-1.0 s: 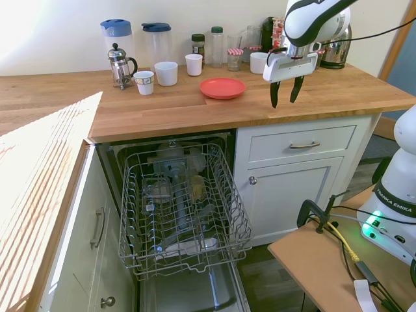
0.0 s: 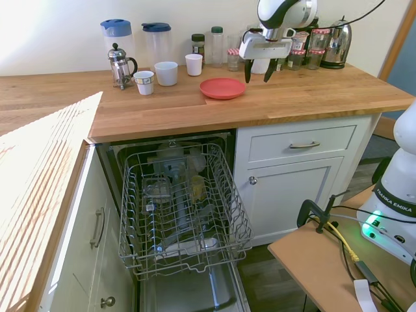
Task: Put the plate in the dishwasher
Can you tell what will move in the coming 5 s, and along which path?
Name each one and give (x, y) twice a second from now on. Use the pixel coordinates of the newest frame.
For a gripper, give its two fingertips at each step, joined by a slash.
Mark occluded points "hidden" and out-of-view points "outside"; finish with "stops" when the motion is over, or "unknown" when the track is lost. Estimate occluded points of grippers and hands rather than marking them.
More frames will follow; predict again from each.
red plate: (222, 88) (222, 88) (222, 88) (220, 89) (215, 90) (212, 92) (199, 92) (182, 91) (165, 90) (162, 139) (160, 194)
gripper: (267, 79)/(249, 80) (253, 83)/(236, 83) (247, 88)/(230, 87) (245, 90)/(229, 87) (240, 91)/(230, 89) (232, 90)/(231, 90) (244, 66)/(244, 66) (222, 27)/(222, 27) (165, 48)/(165, 48) (152, 112)/(152, 112) (145, 159)/(145, 159)

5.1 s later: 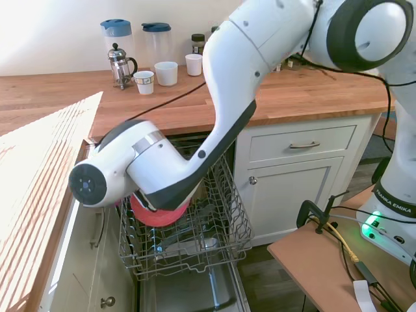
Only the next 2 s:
red plate: (160, 201) (169, 205) (176, 214) (177, 217) (175, 225)
gripper: (146, 164)/(146, 164) (145, 182)/(145, 182) (152, 198)/(152, 198) (156, 200)/(156, 200) (149, 187)/(153, 194)

